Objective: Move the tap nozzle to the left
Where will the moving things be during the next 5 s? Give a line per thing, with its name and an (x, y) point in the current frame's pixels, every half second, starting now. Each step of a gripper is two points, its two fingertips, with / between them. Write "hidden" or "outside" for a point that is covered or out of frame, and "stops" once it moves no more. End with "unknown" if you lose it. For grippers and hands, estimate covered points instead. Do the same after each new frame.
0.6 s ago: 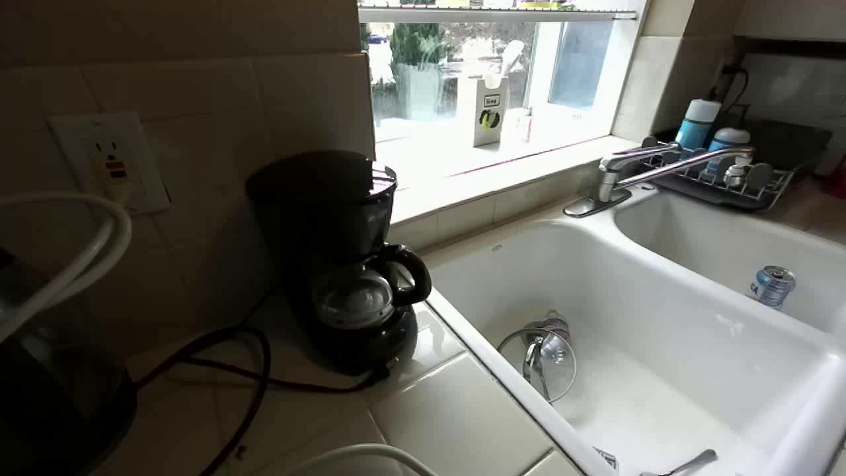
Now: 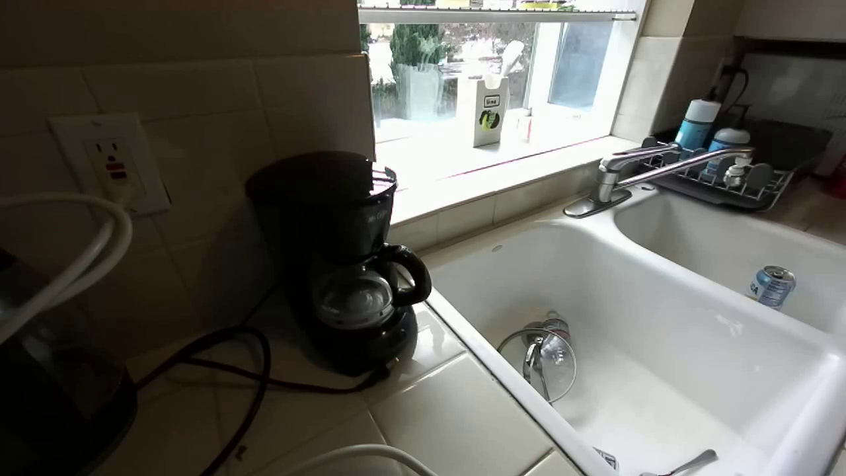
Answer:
chrome tap spout with nozzle: (683, 165) (683, 165) (683, 165) (683, 165) (683, 165) (683, 165) (684, 166) (685, 167) (680, 171) (672, 174) (663, 175)
gripper: outside outside/(809, 161) (790, 105)/(743, 100) (729, 99)/(712, 96) (712, 115)/(711, 115) (711, 135)/(710, 135) (715, 151)/(715, 151) (718, 156)/(718, 156) (717, 164)/(716, 164) (710, 173)/(710, 173) (700, 177)/(700, 177)

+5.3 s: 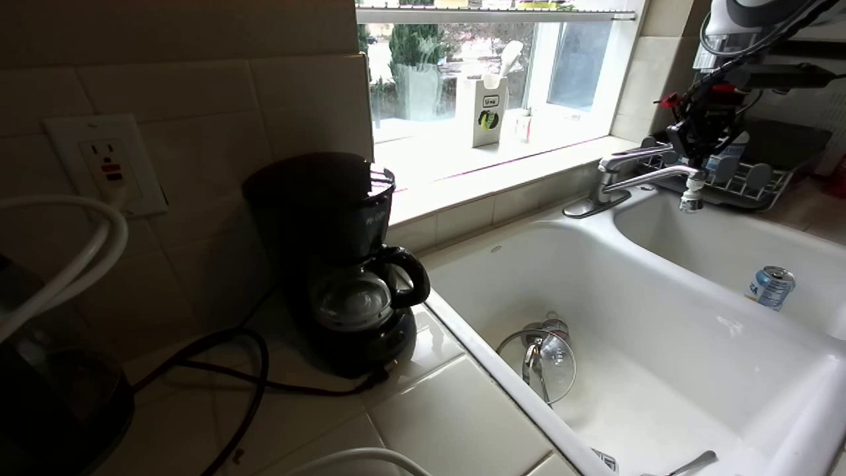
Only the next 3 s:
chrome tap spout with nozzle: (657, 176) (642, 177) (626, 178) (609, 178) stops
gripper: (692, 177)/(691, 177) (676, 180)/(676, 180) (649, 181)/(649, 180) (623, 179)/(623, 179) (638, 193)/(638, 193) (730, 181)/(706, 185) (815, 117)/(763, 127)

